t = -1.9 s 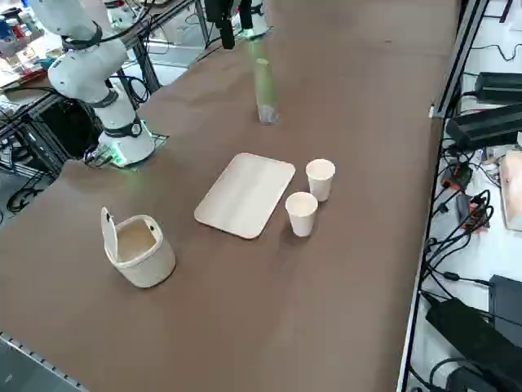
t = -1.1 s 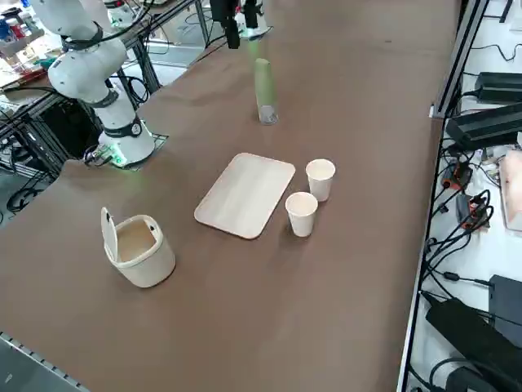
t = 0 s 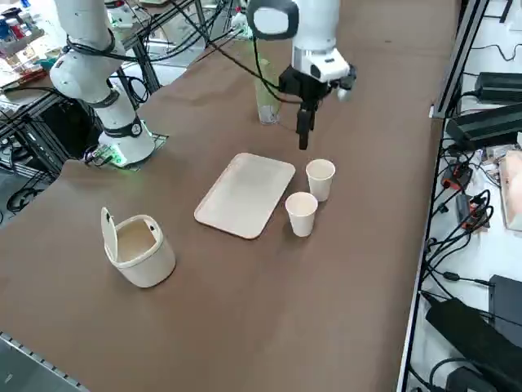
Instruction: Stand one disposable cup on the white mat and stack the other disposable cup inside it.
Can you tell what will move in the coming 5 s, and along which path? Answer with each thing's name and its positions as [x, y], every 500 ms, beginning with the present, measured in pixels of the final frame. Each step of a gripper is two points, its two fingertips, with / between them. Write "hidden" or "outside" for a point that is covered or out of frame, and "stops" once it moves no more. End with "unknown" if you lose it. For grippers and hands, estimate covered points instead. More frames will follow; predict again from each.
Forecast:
white paper cup: [321, 180] [321, 180] [321, 180] [321, 180] [321, 184] [307, 166] [287, 165] [265, 170] [247, 175] [242, 177] [240, 180]
gripper: [303, 148]/[310, 129] [316, 163]/[322, 145] [322, 171]/[329, 153] [324, 175]/[330, 163] [326, 172]/[326, 171] [315, 156]/[315, 155] [279, 144]/[279, 144] [259, 156]/[259, 156] [254, 165]/[254, 164] [248, 168]/[249, 167] [246, 171]/[247, 169]

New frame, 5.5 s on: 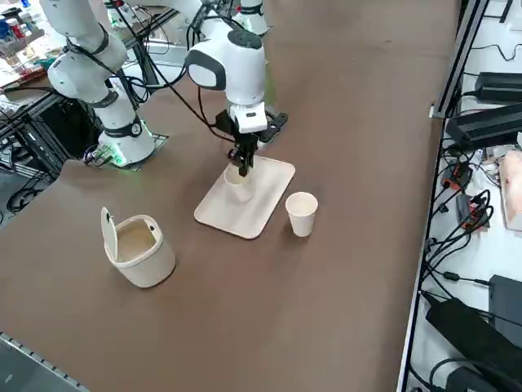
white paper cup: [302, 213] [302, 213] [302, 213] [302, 213] [302, 213] [302, 214] [303, 214] [300, 207] [278, 182] [259, 167] [244, 161]
gripper: [244, 174]/[248, 170] [242, 171]/[257, 154] [253, 155]/[271, 136] [276, 178]/[292, 159] [298, 199]/[310, 180] [301, 207]/[313, 189] [304, 209]/[311, 198] [311, 201]/[311, 200] [291, 176]/[291, 176] [260, 151]/[260, 151] [242, 148]/[242, 147]

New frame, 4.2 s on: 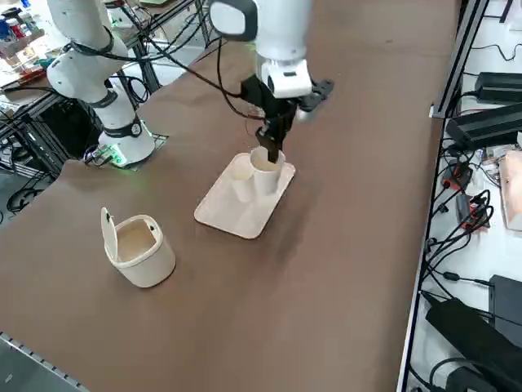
white paper cup: [267, 170] [251, 164] [236, 158] [235, 155] [237, 153] [239, 159] [240, 168] [241, 177] stops
gripper: [276, 161]/[276, 160] [248, 148]/[248, 148] [240, 148]/[241, 147] [241, 145]/[242, 145] [245, 144]/[245, 143] [246, 146]/[247, 145] [247, 149]/[248, 148] [242, 155]/[254, 142] [241, 140]/[259, 122] [240, 100]/[260, 82] [235, 67]/[255, 49]

